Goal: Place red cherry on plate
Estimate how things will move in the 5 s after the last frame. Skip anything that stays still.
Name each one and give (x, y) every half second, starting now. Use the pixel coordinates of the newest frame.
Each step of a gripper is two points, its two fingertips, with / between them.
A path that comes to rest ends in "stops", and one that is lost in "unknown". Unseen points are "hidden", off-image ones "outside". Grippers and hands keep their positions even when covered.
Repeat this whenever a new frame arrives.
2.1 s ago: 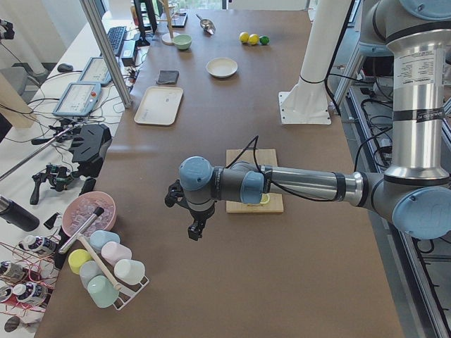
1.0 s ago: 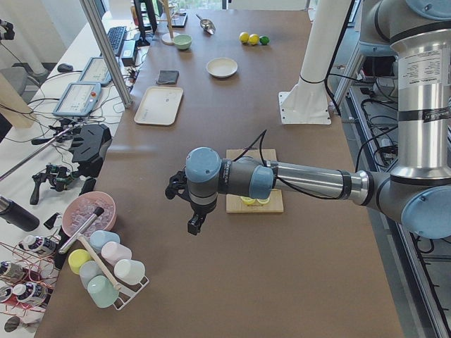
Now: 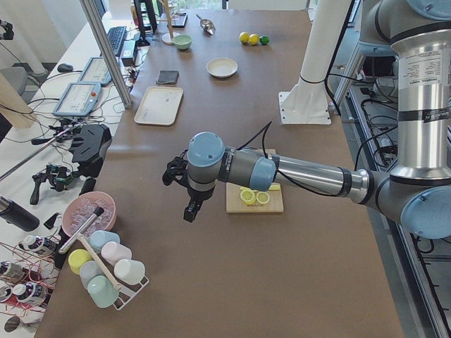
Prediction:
left gripper: (187, 221)/(191, 219) (193, 218)/(196, 215) (199, 214)/(201, 212) (207, 207)/(209, 205) (222, 190)/(223, 188) (235, 180)/(236, 178) (246, 177)/(247, 173) (250, 175)/(251, 171) (250, 174)/(250, 171) (249, 172)/(250, 169) (249, 167)/(250, 165)

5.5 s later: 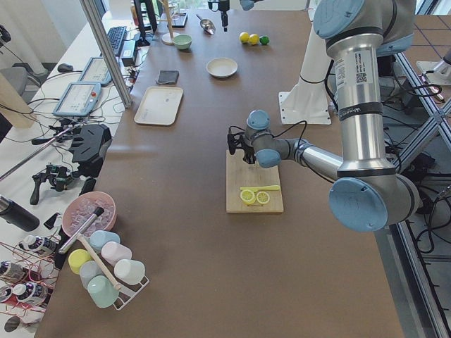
cream round plate: (222, 68) (222, 68) (222, 68) (223, 75) (225, 84) (227, 93) (232, 99) (237, 105) (240, 108) stops
dark red cherry pair: (249, 161) (249, 162) (249, 163) hidden hidden hidden hidden (239, 104) (239, 105) (239, 107) (240, 109)
left gripper: (249, 163)/(250, 160) (249, 163)/(250, 160) (249, 164)/(250, 161) (246, 150)/(246, 148) (241, 133)/(241, 130) (236, 116)/(237, 113) (236, 109)/(237, 107) (237, 106)/(239, 104) (239, 106)/(240, 104) (240, 108)/(241, 105) (241, 111)/(242, 107)
right gripper: (225, 32)/(225, 30) (223, 45)/(223, 43) (221, 58)/(220, 56) (223, 67)/(223, 65) (226, 75)/(226, 73) (230, 84)/(230, 82) (233, 90)/(233, 88) (237, 95)/(237, 93) (236, 91)/(236, 88) (231, 77)/(232, 75) (227, 64)/(228, 61)

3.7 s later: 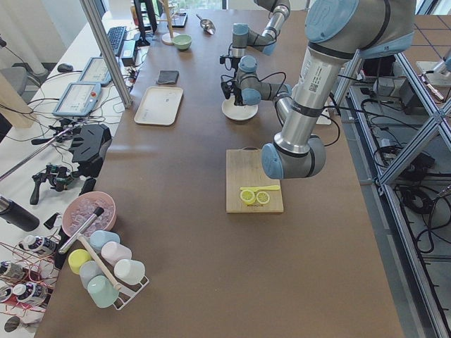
left gripper: (238, 105)/(240, 103) (239, 107)/(241, 104) (240, 110)/(242, 106) (233, 118)/(235, 114) (202, 148)/(204, 145) (182, 200)/(187, 198) (185, 228)/(191, 225) (191, 237)/(197, 234) (196, 237)/(200, 234) (200, 235)/(205, 233) (200, 236)/(205, 233)
right gripper: (238, 98)/(238, 96) (234, 85)/(234, 82) (229, 71)/(231, 69) (225, 56)/(227, 53) (222, 34)/(223, 32) (224, 23)/(225, 21) (225, 16)/(225, 15) (225, 14)/(226, 13) (228, 13)/(229, 12) (231, 13)/(233, 12) (232, 13)/(233, 12)

